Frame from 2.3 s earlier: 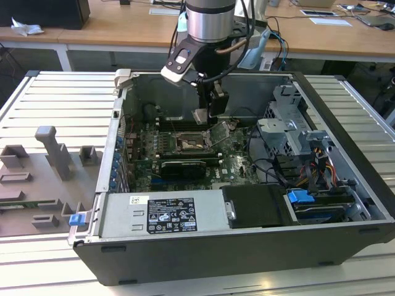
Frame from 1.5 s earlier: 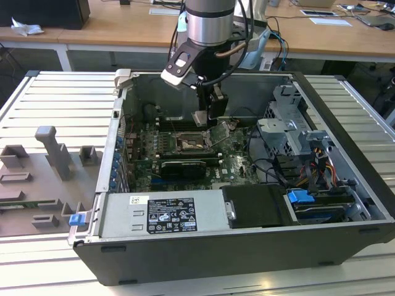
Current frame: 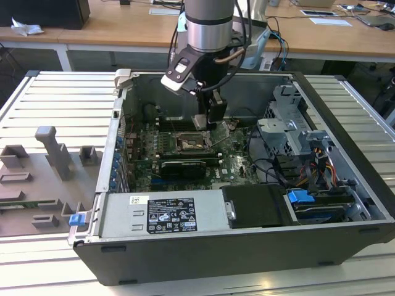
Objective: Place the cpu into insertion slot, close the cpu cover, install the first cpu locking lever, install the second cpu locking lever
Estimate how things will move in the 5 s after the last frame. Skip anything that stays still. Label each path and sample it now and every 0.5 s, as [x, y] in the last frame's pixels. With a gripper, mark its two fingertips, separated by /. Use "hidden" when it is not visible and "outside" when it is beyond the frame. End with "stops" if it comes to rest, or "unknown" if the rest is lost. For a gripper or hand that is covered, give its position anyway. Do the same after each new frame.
silver square CPU: [202, 122] [202, 123] [202, 127] [202, 131] [199, 132] [197, 132] [195, 134] [193, 137] [193, 139] stops
gripper: [211, 130]/[204, 117] [210, 132]/[204, 119] [209, 135]/[204, 122] [208, 140]/[204, 127] [206, 142]/[203, 129] [202, 142]/[199, 129] [198, 143]/[195, 130] [196, 146]/[194, 133] [195, 148]/[193, 135] stops

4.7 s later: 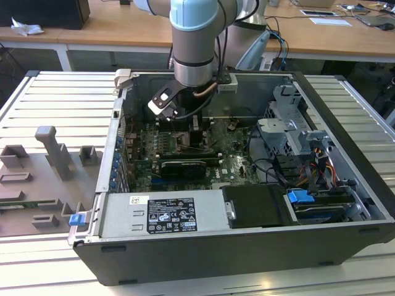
gripper: [195, 150]/[193, 137] [195, 150]/[193, 137] [195, 151]/[193, 138] [195, 151]/[193, 138] [195, 151]/[193, 137] [195, 151]/[193, 136] [195, 151]/[193, 136] [195, 149]/[194, 135] [195, 147]/[194, 133] [194, 142]/[194, 140] [194, 140]/[194, 140]

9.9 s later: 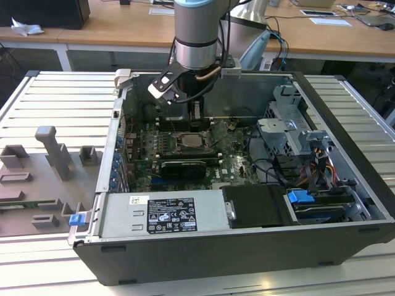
gripper: [195, 133]/[195, 133] [195, 132]/[195, 132] [196, 132]/[196, 132] [197, 130]/[197, 130] [197, 127]/[197, 127] [198, 124]/[198, 124] [203, 123]/[203, 123] [207, 123]/[207, 123] [210, 123]/[210, 123] [212, 123]/[212, 123] [215, 123]/[215, 123]

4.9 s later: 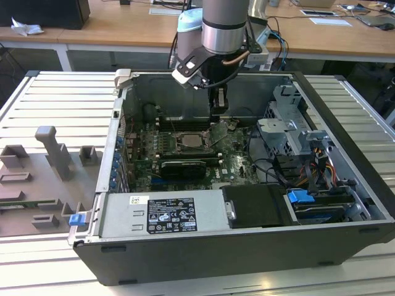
gripper: [214, 123]/[214, 123] [217, 123]/[217, 123] [224, 123]/[223, 123] [226, 123]/[226, 123] [230, 124]/[230, 124] [232, 125]/[232, 125] [234, 127]/[234, 126] [234, 130]/[234, 130] [231, 130]/[231, 130] [229, 130]/[228, 130] [225, 130]/[225, 130]

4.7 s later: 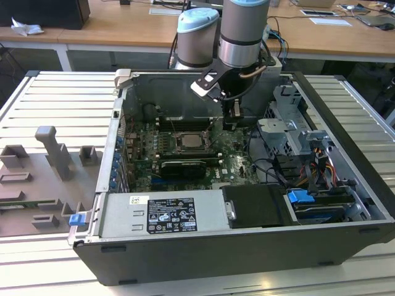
hinged metal CPU cover: [214, 132] [212, 131] [210, 131] [208, 130] [206, 130] [204, 130] [193, 141] stops
gripper: [227, 130]/[227, 130] [224, 130]/[224, 130] [221, 130]/[221, 130] [219, 130]/[218, 130] [216, 131]/[216, 130] [213, 131]/[213, 131] [211, 131]/[211, 131] [207, 132]/[207, 132] [205, 134]/[205, 134] [204, 137]/[204, 137] [201, 138]/[201, 138]

